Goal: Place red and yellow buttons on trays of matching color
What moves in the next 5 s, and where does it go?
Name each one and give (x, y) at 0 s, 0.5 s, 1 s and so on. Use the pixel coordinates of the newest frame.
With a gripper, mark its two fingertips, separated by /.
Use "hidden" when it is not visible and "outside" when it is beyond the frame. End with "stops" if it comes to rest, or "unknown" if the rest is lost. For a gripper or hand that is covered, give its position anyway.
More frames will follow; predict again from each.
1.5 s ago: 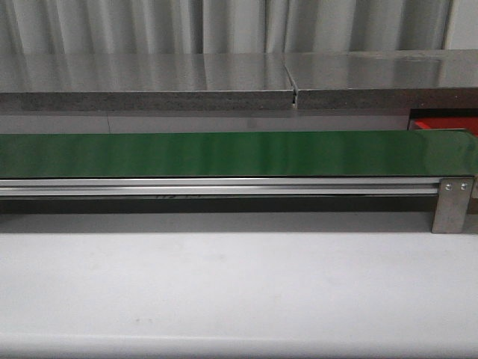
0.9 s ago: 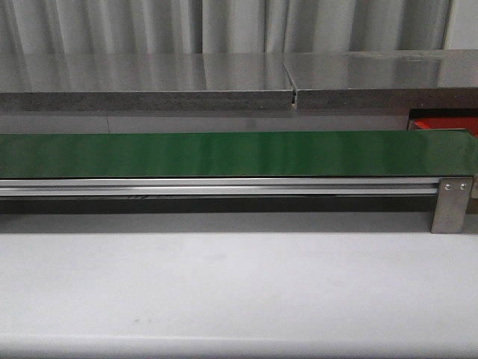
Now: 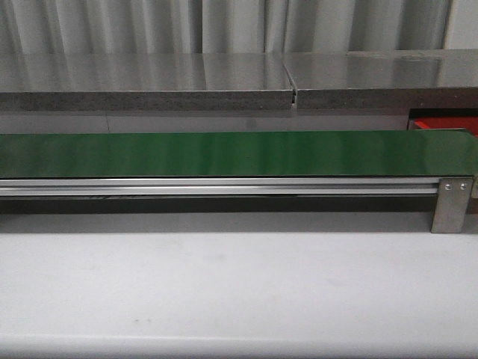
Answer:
yellow push button: hidden hidden hidden hidden (1, 138) (10, 130) (28, 130) (48, 130) (67, 130) (87, 130) (107, 130)

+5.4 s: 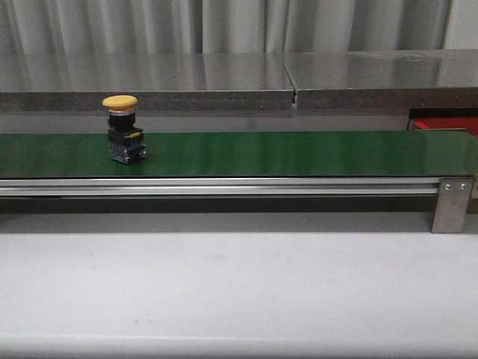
yellow push button: (124, 130) (146, 129) (168, 129) (189, 129) (210, 129) (232, 129) (254, 129) (273, 129) (292, 129) (313, 128) (335, 128)
red push button: hidden hidden hidden hidden hidden (5, 139) (18, 135) (35, 135) (54, 135) (74, 134) (95, 134)
robot's right gripper: outside outside outside outside outside outside outside outside outside outside (366, 39)/(410, 35)

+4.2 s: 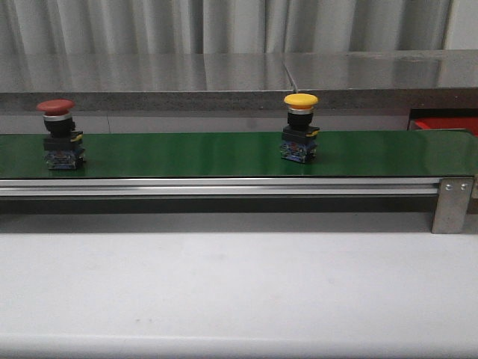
yellow push button: (300, 129) (322, 128) (343, 127) (356, 126) (392, 105) hidden hidden hidden hidden hidden hidden
red push button: (61, 135) (82, 134) (104, 134) (125, 134) (147, 134) (168, 134) (190, 133) (210, 133) (230, 133) (251, 133) (273, 133)
robot's right gripper: outside (415, 3)/outside (343, 71)/(383, 67) (347, 114)/(372, 111) (356, 85)/(382, 84) outside outside outside outside outside outside

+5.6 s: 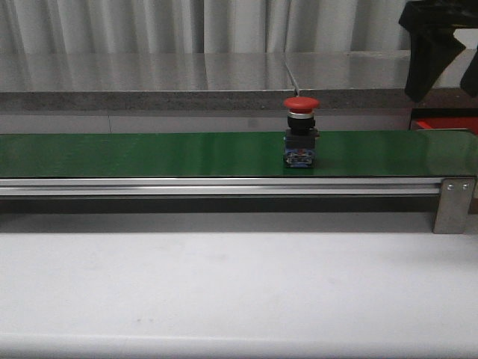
red push button: (300, 132) (321, 132) (339, 132) (354, 118) (432, 97) hidden hidden (473, 132) (468, 133) stops
robot's right gripper: (417, 89)/(463, 90) (356, 107)/(392, 104) (332, 132)/(353, 124) (332, 120)/(351, 116) (415, 84)/(442, 83) outside outside (465, 129)/outside (451, 121)/outside (459, 78)/outside (472, 29)/(472, 29)

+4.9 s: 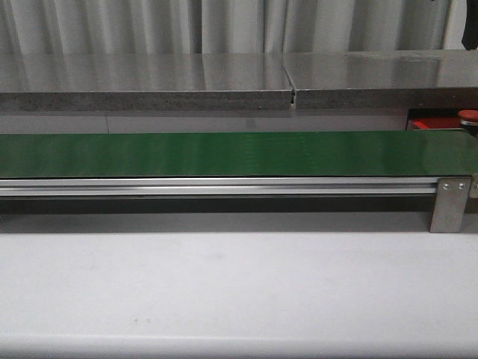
robot's right gripper: (470, 42)/(470, 42) outside outside outside outside stops

